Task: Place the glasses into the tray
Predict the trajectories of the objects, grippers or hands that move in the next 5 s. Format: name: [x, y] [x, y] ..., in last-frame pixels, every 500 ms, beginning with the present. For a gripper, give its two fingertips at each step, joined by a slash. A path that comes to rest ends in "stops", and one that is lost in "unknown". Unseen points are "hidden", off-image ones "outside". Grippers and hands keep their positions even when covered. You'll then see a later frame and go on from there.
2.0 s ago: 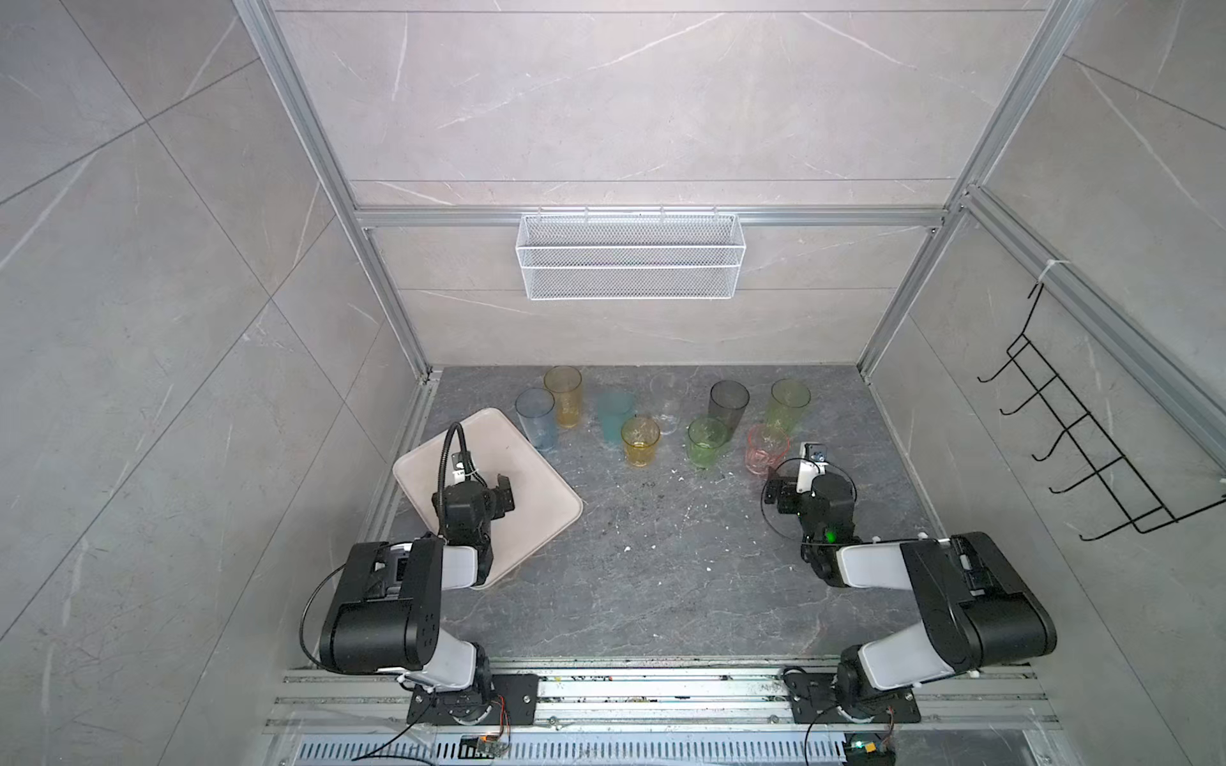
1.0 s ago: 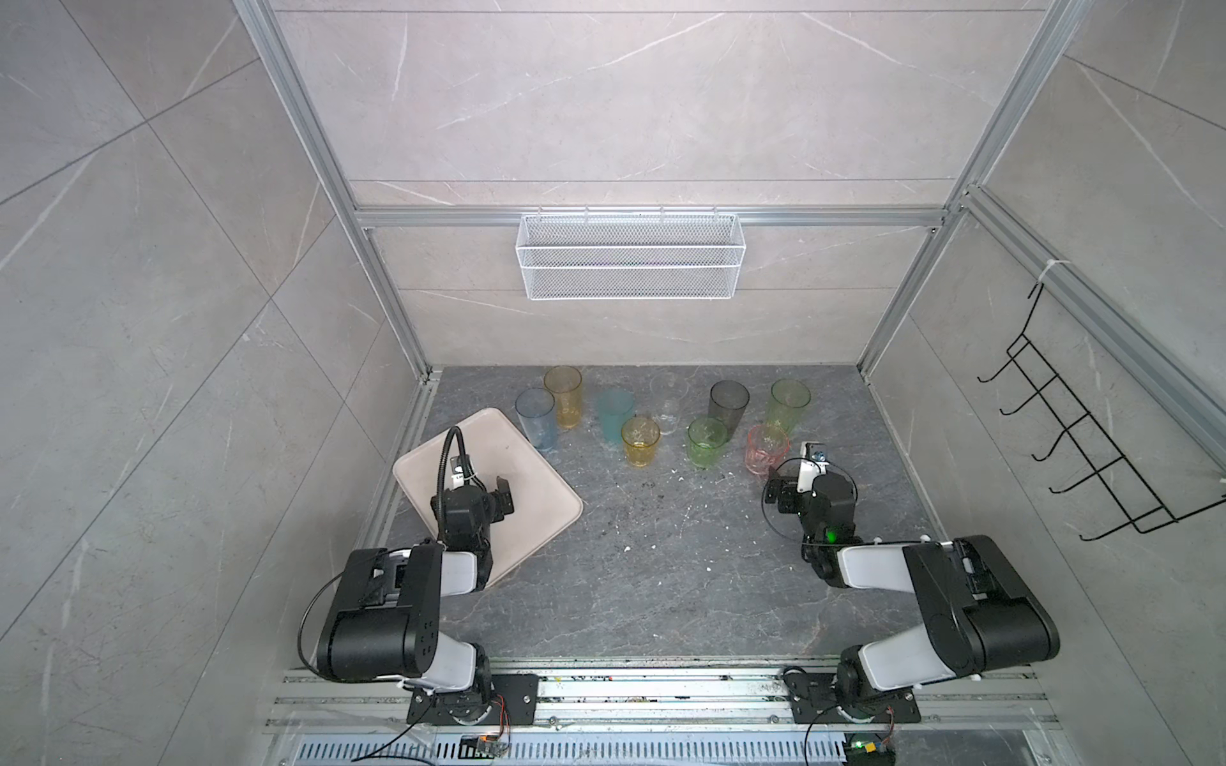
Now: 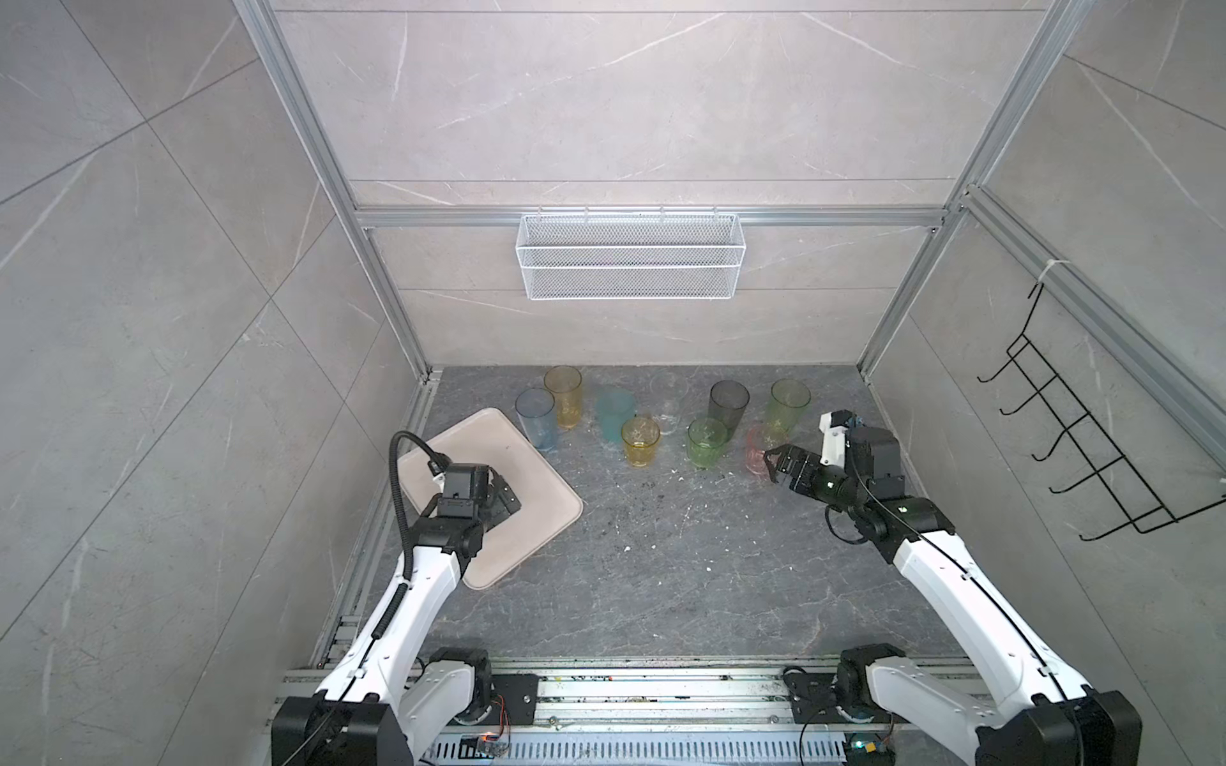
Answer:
beige tray: [488, 496] [488, 496] [488, 496] [488, 496] [492, 501] [505, 516] [529, 537] [557, 566] [566, 577] stops
robot's left gripper: [459, 522]/[504, 493] [510, 550]/[554, 532] [524, 555]/[567, 541] [519, 559]/[567, 544] [532, 559]/[577, 544] [560, 568]/[595, 559] [608, 565]/[623, 563] [650, 549]/[656, 548] [656, 547]/[670, 543] [550, 528]/[575, 515] [509, 541]/[539, 526]
robot's right gripper: [765, 455]/[804, 470] [741, 476]/[777, 484] [730, 484]/[765, 491] [724, 488]/[761, 494] [722, 489]/[759, 495] [725, 491]/[763, 499] [730, 495]/[770, 503] [736, 504]/[777, 512] [720, 531]/[757, 538] [667, 560]/[702, 556] [657, 560]/[674, 557]

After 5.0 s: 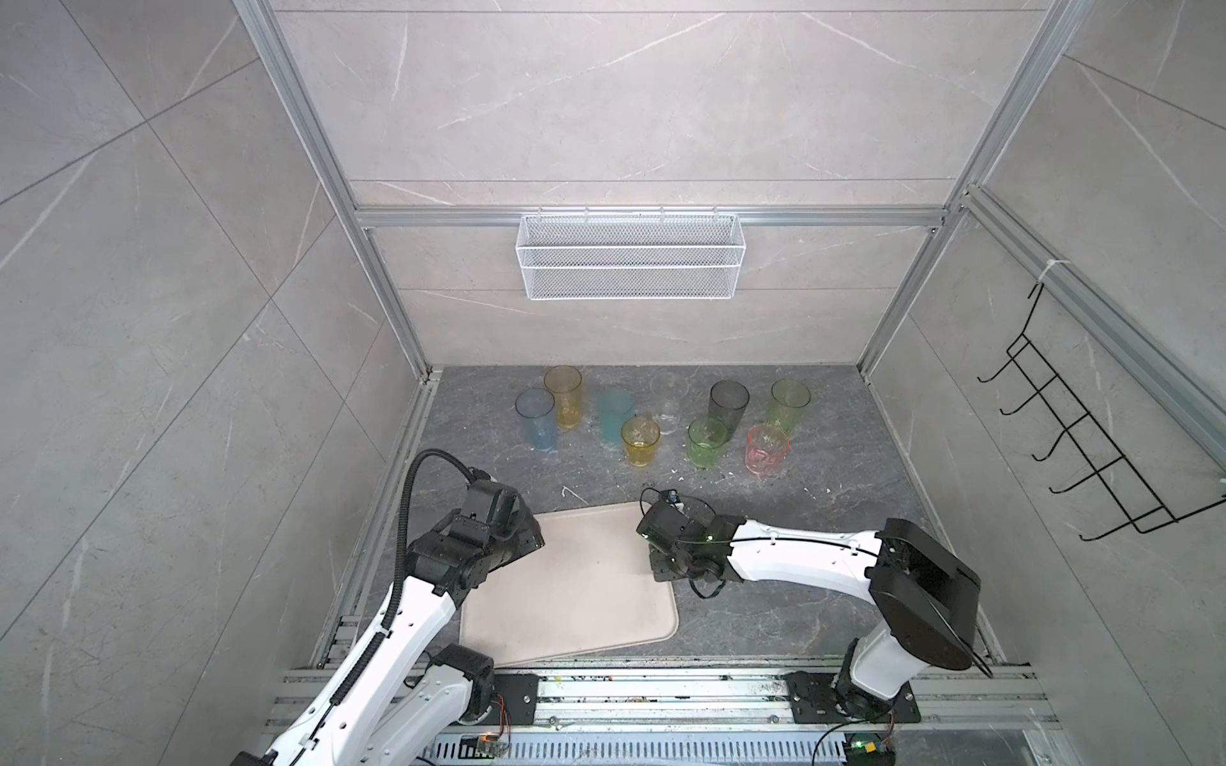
beige tray: [569, 582] [569, 582] [582, 577] [621, 563] [651, 557] stops
robot's left gripper: [508, 541]/[538, 526] [506, 544]/[537, 529] [508, 543]/[539, 527] [514, 538]/[545, 522] [519, 536]/[549, 521] [521, 534]/[551, 519] [522, 534]/[552, 519] [521, 534]/[551, 519] [516, 495]/[552, 480] [501, 438]/[536, 420] [500, 423]/[532, 404]
robot's right gripper: [657, 560]/[674, 557] [662, 563]/[668, 562] [673, 560]/[674, 559] [717, 552]/[717, 552] [746, 552]/[747, 552] [749, 552]/[750, 552] [749, 554]/[750, 554] [748, 547]/[756, 547] [726, 510]/[754, 510] [694, 471]/[725, 462] [683, 488]/[712, 475]

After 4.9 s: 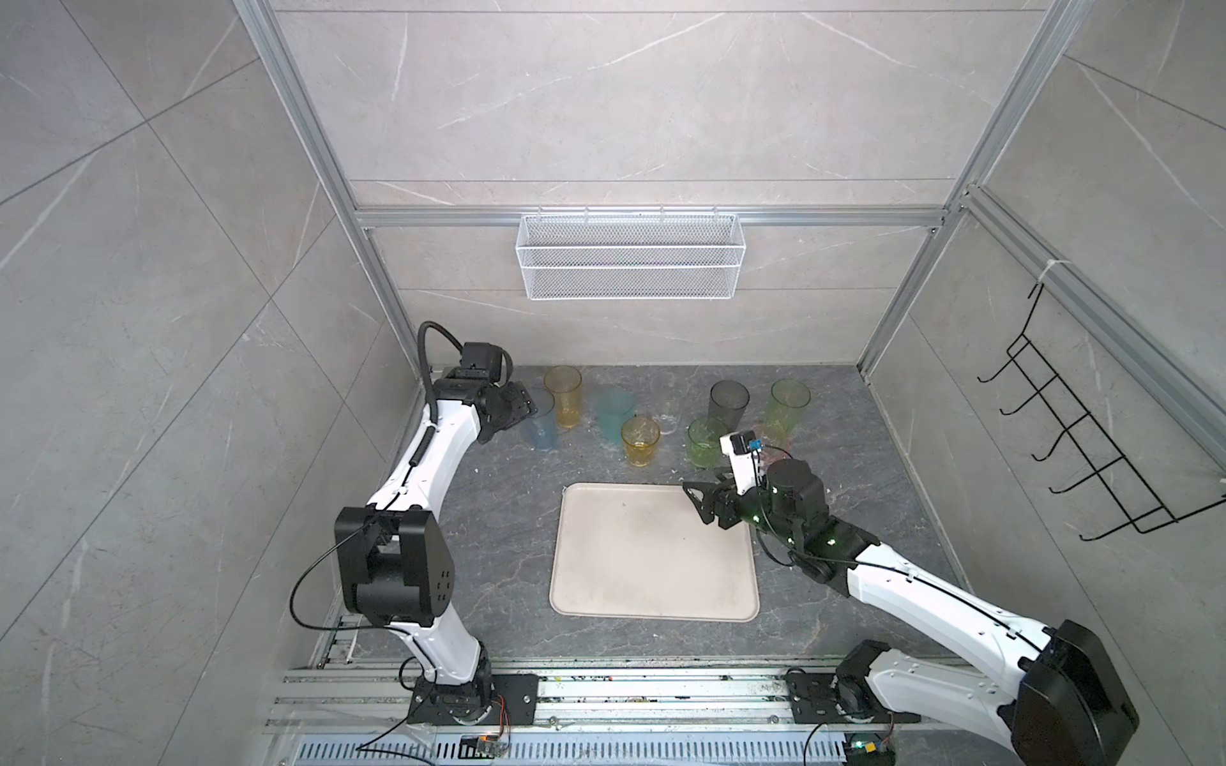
tall blue glass: [536, 417] [537, 418] [538, 419] [537, 420] [533, 420] [530, 421] [553, 447] [576, 467] [580, 477] stops
robot's left gripper: [498, 425]/[531, 405] [508, 409]/[535, 394] [516, 414]/[531, 407] [516, 414]/[525, 409] [520, 418]/[523, 417] [507, 426]/[509, 425] [533, 446]/[536, 445] [553, 459]/[556, 459] [558, 466]/[561, 466] [562, 469]/[566, 469] [559, 473]/[569, 473]
robot's right gripper: [683, 485]/[712, 472] [675, 486]/[702, 472] [670, 490]/[696, 476] [666, 493]/[692, 479] [661, 496]/[687, 481] [656, 498]/[681, 482] stops

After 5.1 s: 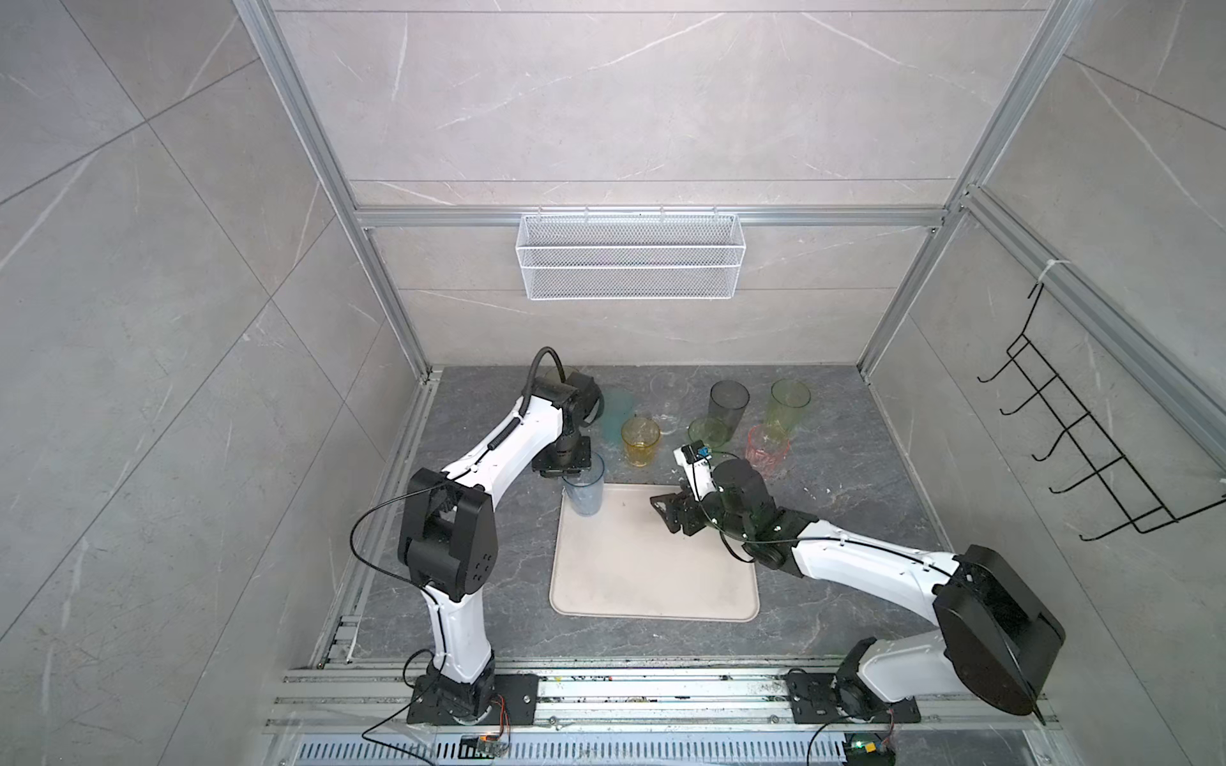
tall amber glass: hidden hidden [563, 396] [563, 396] [563, 396] [564, 396] [565, 396] [568, 398] [567, 396] [543, 406] [511, 439]
robot's left gripper: [558, 476]/[570, 476] [552, 469]/[578, 468] [530, 423]/[560, 417] [522, 399]/[549, 388] [534, 383]/[560, 372] [537, 381]/[559, 372] [545, 391]/[557, 386] [547, 391]/[552, 388] [546, 394]/[549, 393] [522, 392]/[525, 392] [479, 440]/[482, 439]

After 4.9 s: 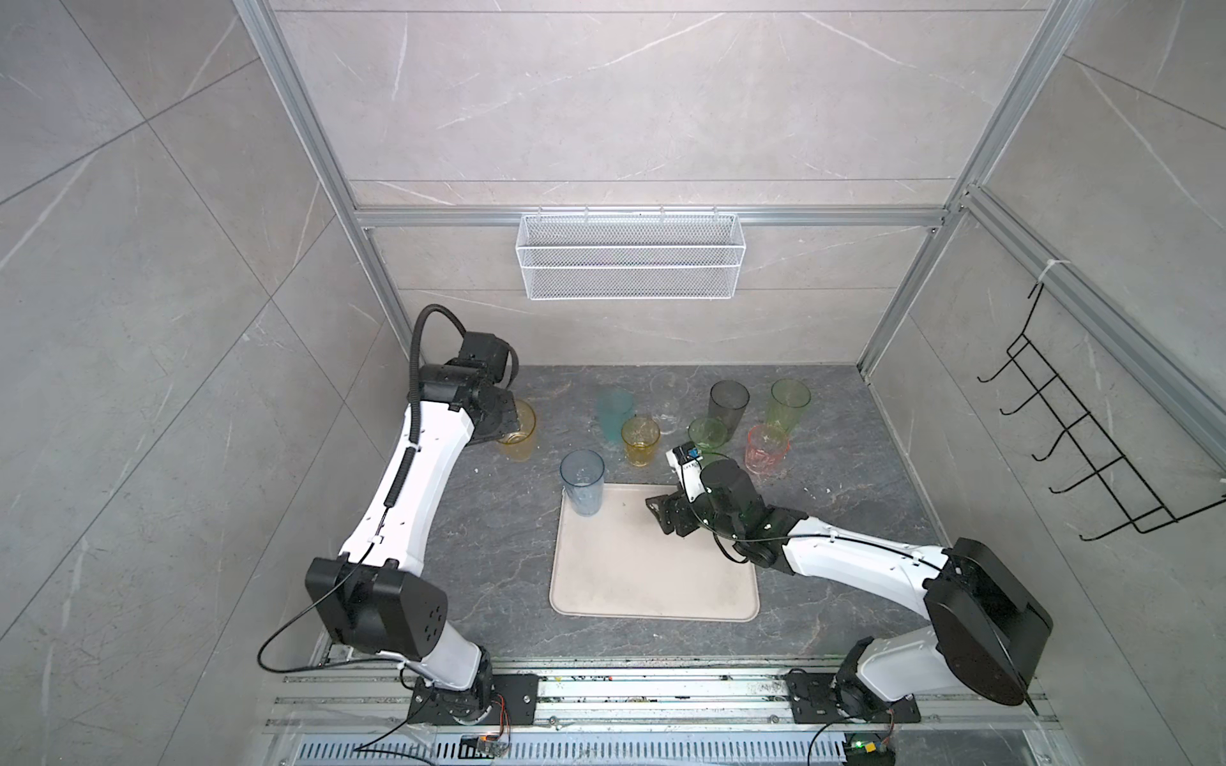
tall amber glass: [515, 429] [494, 477] [508, 513] [541, 522] [569, 529] [575, 529] stops
robot's left gripper: [487, 429]/[491, 428] [464, 478]/[468, 477] [478, 511]/[482, 511] [522, 522]/[525, 522] [542, 521]/[545, 521] [550, 519]/[553, 519] [554, 520]/[558, 520] [557, 518]/[560, 518] [559, 516]/[562, 516] [559, 516]/[562, 516] [555, 507]/[569, 506]

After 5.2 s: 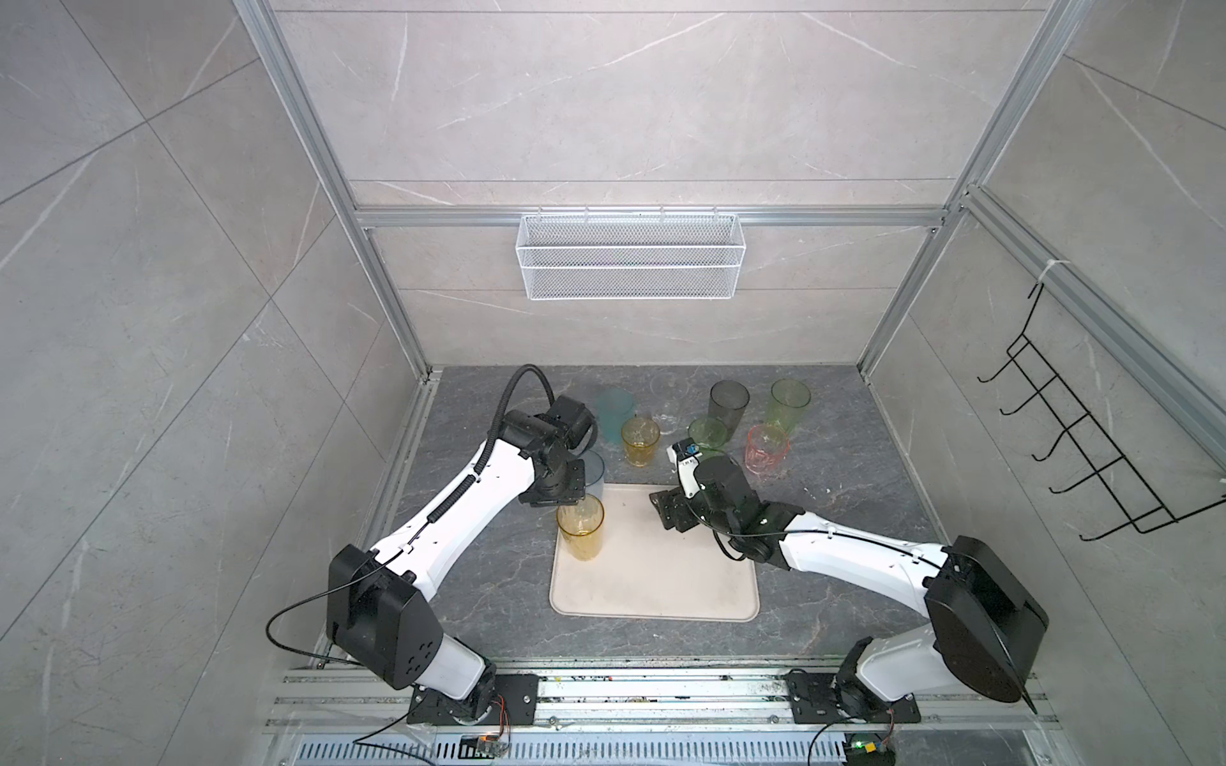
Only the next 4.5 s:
robot's left gripper: [551, 498]/[569, 497] [539, 472]/[568, 470] [551, 434]/[584, 432] [578, 400]/[610, 397] [610, 390]/[639, 386] [631, 384]/[658, 379] [643, 387]/[667, 381] [650, 392]/[666, 388] stops
robot's right gripper: [650, 497]/[682, 483] [657, 494]/[690, 480] [673, 485]/[708, 473] [694, 476]/[733, 468] stops

